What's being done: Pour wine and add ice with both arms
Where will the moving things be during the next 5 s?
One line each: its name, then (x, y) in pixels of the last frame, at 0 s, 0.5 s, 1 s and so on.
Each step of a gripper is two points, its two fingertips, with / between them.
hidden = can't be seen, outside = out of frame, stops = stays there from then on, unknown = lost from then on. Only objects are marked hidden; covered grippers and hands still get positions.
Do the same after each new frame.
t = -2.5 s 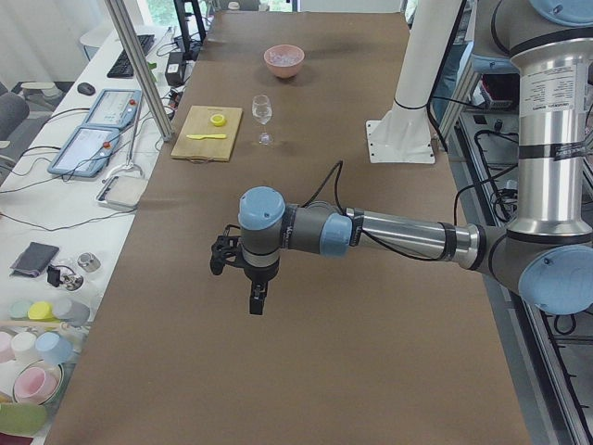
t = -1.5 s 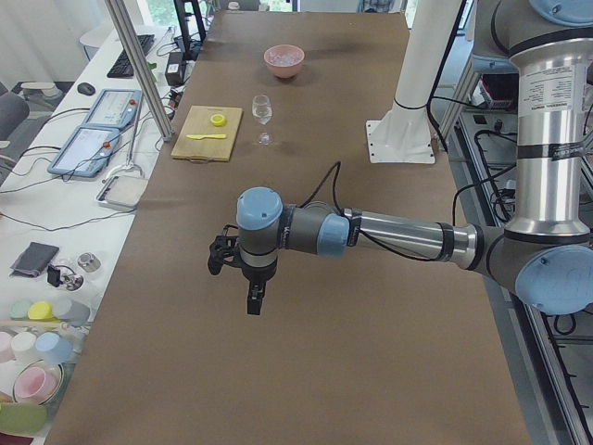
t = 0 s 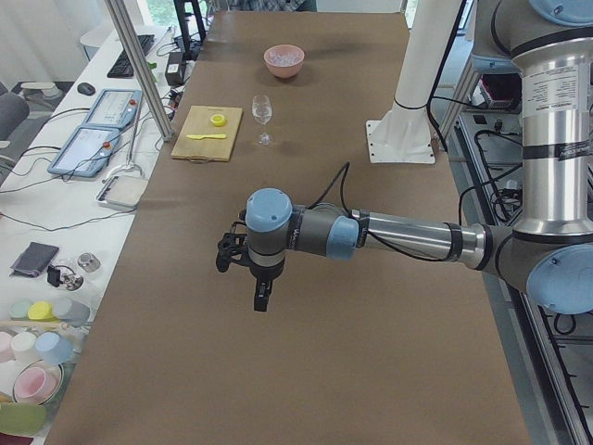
robot's left gripper: (262, 307)/(269, 275) (256, 299)/(264, 268) (252, 280)/(259, 249) (249, 246)/(257, 217) (258, 213)/(262, 186) (271, 201)/(269, 179) (279, 206)/(274, 186) (282, 217)/(276, 197) (274, 224)/(268, 204) (270, 226)/(263, 207) (265, 228)/(258, 209)

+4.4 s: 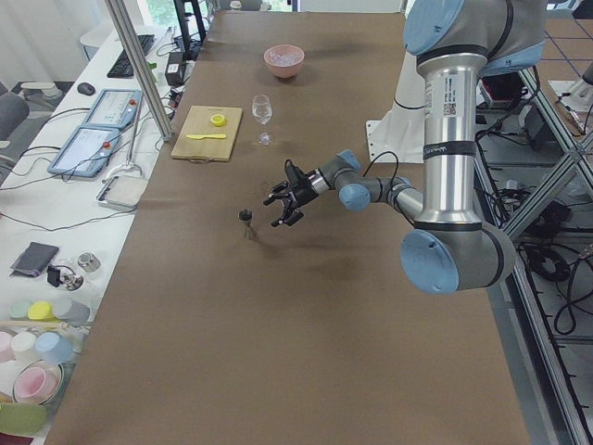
robot's left gripper: (271, 226)/(264, 206) (266, 227)/(258, 208) (264, 232)/(257, 214) (262, 237)/(255, 220) (259, 237)/(252, 219) (252, 238)/(245, 220) (250, 238)/(243, 220) (247, 238)/(241, 224) (243, 232)/(239, 223) (241, 233)/(238, 226) (241, 234)/(238, 228)

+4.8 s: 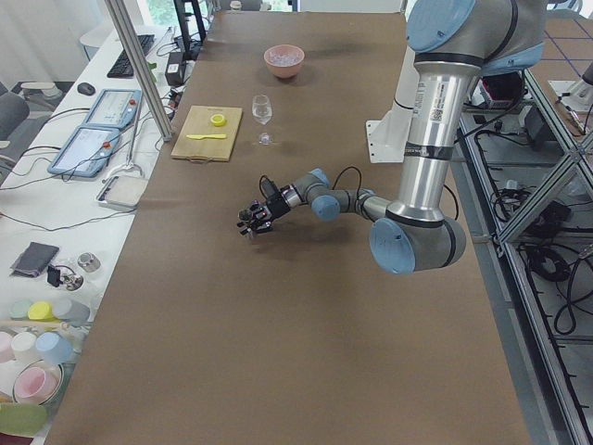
steel jigger: (247, 224) (245, 216) (242, 209) (242, 189) (243, 160) (252, 142) (261, 125) (268, 112) (271, 105) (274, 98) (275, 95)
robot's left gripper: (241, 234)/(238, 228) (240, 232)/(238, 227) (238, 225)/(236, 220) (233, 201)/(231, 197) (233, 164)/(233, 160) (237, 141)/(238, 137) (249, 124)/(250, 120) (262, 115)/(264, 112) (265, 104)/(268, 101) (267, 104)/(270, 101) (270, 107)/(273, 104)

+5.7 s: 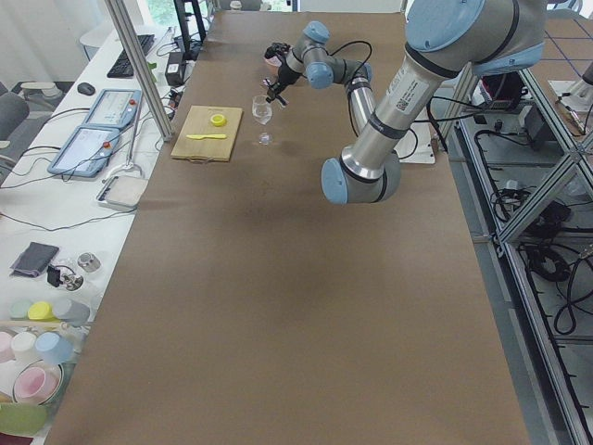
steel jigger: (275, 93) (273, 93) (272, 93) (270, 93) (268, 93) (267, 93) (266, 92) (265, 90) (248, 106) (229, 124) (210, 142)
robot's left gripper: (268, 103)/(271, 101) (267, 102)/(270, 100) (265, 102)/(268, 100) (264, 103)/(268, 103) (262, 101)/(266, 102) (260, 103)/(264, 104) (258, 99)/(263, 100) (255, 95)/(260, 96) (236, 103)/(240, 103) (211, 119)/(214, 117) (200, 149)/(201, 145)

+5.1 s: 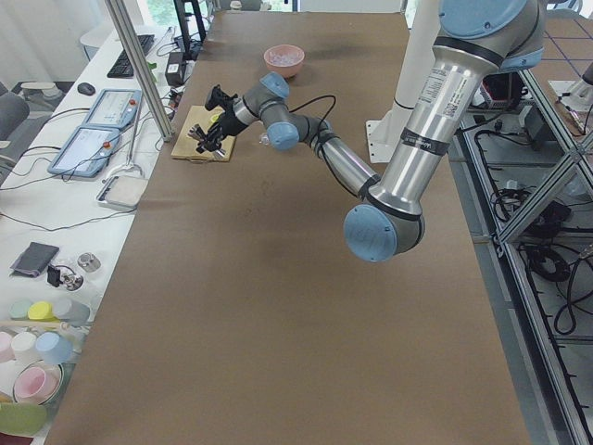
steel jigger: (208, 144) (203, 166) (201, 191) (201, 211) (208, 216) (218, 220) (226, 222) (227, 222) (230, 224) (233, 228) (234, 230)
robot's left gripper: (199, 152)/(200, 147) (194, 176)/(195, 172) (187, 200)/(187, 194) (195, 223)/(194, 217) (201, 225)/(200, 219) (209, 226)/(208, 221) (218, 233)/(217, 228) (219, 231)/(218, 225) (224, 234)/(223, 228) stops
robot's right gripper: (286, 5)/outside (284, 10)/(285, 3) (282, 24)/(283, 16) (281, 34)/(282, 25) (280, 42)/(280, 33) (281, 49)/(281, 39) stops

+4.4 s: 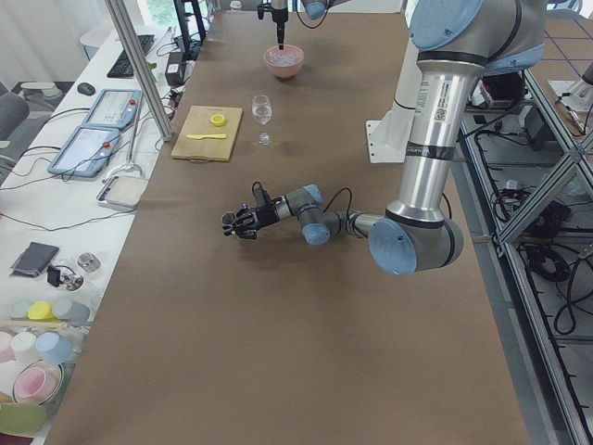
robot's left gripper: (225, 235)/(223, 229) (225, 236)/(224, 230) (226, 237)/(224, 228) (228, 240)/(225, 223) (231, 240)/(227, 220) (235, 237)/(232, 216) (237, 225)/(234, 204) (239, 204)/(239, 184) (225, 200)/(227, 179) (217, 208)/(222, 185) (217, 211)/(222, 187)
robot's right gripper: (280, 50)/(281, 40) (280, 50)/(281, 40) (280, 50)/(281, 40) (280, 50)/(281, 40) (280, 50)/(281, 40) (280, 50)/(281, 40) (280, 50)/(281, 40) (281, 49)/(282, 39) (284, 54)/(284, 43) (285, 58)/(284, 48) (286, 61)/(285, 52)

